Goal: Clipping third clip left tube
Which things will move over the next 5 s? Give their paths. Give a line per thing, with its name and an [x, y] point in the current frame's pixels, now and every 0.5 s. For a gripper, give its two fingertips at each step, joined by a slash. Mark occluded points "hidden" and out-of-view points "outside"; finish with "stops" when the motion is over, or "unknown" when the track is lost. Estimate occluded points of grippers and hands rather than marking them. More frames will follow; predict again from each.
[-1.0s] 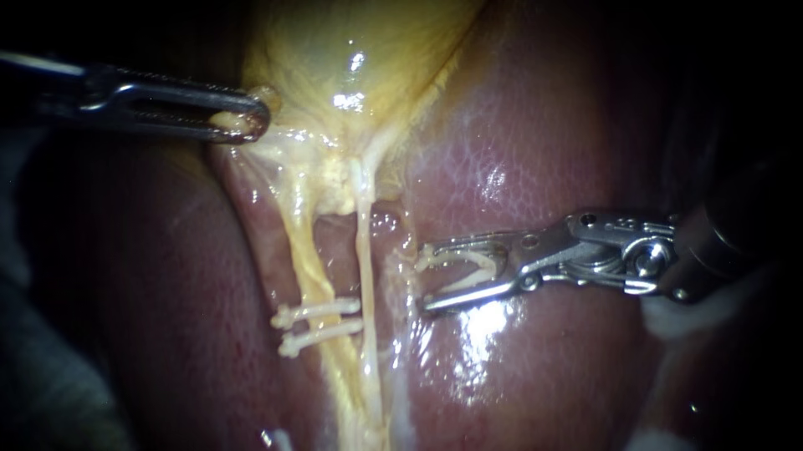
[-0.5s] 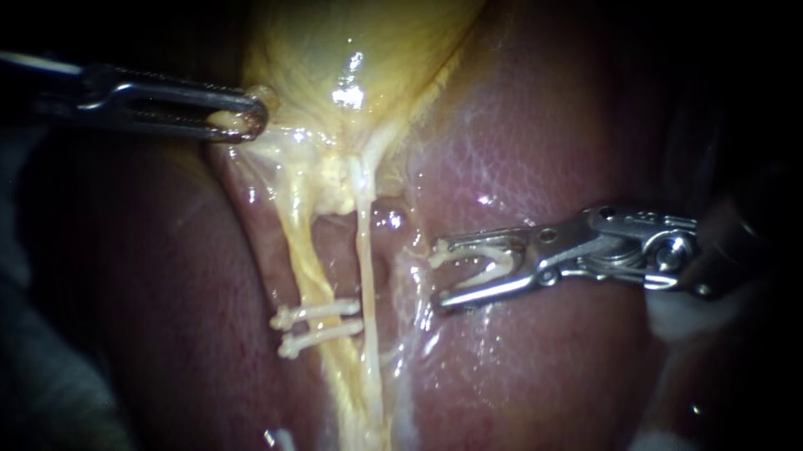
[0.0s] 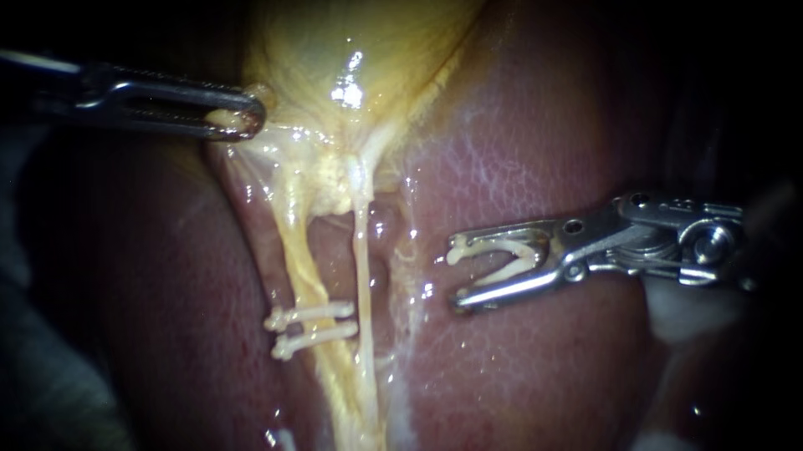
white surgical clip: [496, 264] [448, 274] [394, 281] [369, 258] [344, 259] [320, 259] [301, 263] [287, 267] [287, 266] [291, 261] [302, 259]
right gripper: [450, 242]/[454, 304] [404, 253]/[405, 316] [353, 259]/[349, 324] [330, 239]/[321, 302] [307, 240]/[298, 299] [283, 242]/[276, 296] [256, 252]/[258, 300] [238, 259]/[247, 304] [237, 258]/[248, 304] [240, 251]/[252, 297] [253, 247]/[264, 294]

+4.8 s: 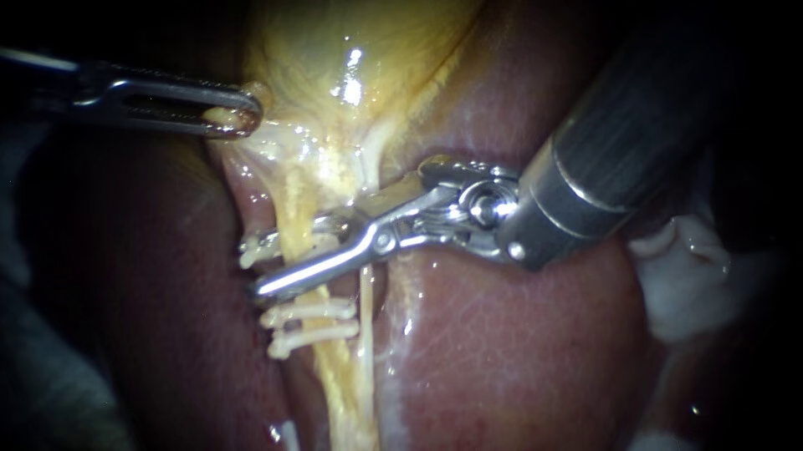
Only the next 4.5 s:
white surgical clip: [294, 258] [315, 260] [337, 261] [348, 264] [336, 272] [305, 284] [283, 273] [276, 250] [273, 248] [271, 245]
right gripper: [242, 247]/[255, 293] [270, 247]/[278, 295] [297, 247]/[301, 296] [311, 250]/[311, 300] [298, 260]/[296, 310] [261, 275]/[266, 324] [238, 265]/[253, 309] [231, 241]/[245, 281] [228, 242]/[237, 272] [224, 244]/[230, 263]

